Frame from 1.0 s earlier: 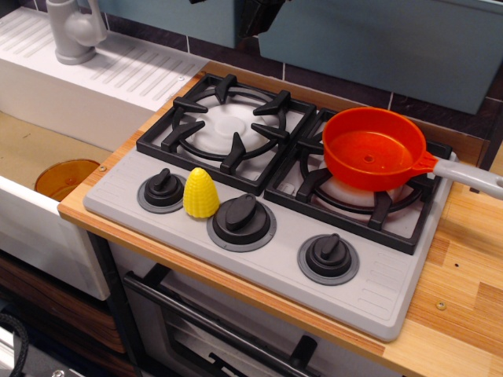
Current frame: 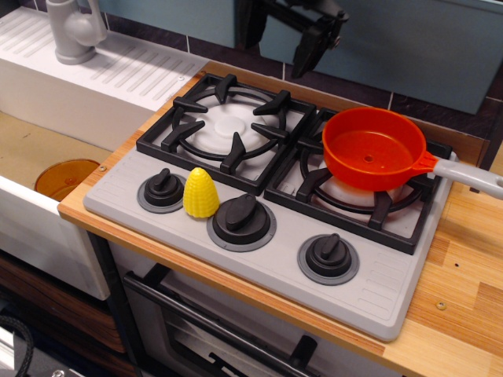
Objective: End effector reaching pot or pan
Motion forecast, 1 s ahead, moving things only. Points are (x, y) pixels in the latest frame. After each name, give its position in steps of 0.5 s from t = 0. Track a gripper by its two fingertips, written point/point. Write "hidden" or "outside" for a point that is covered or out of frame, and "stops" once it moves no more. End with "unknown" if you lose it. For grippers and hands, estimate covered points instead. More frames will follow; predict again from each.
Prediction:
black robot gripper: (247, 47)/(296, 77) (291, 86)/(346, 119) (299, 134)/(356, 166)

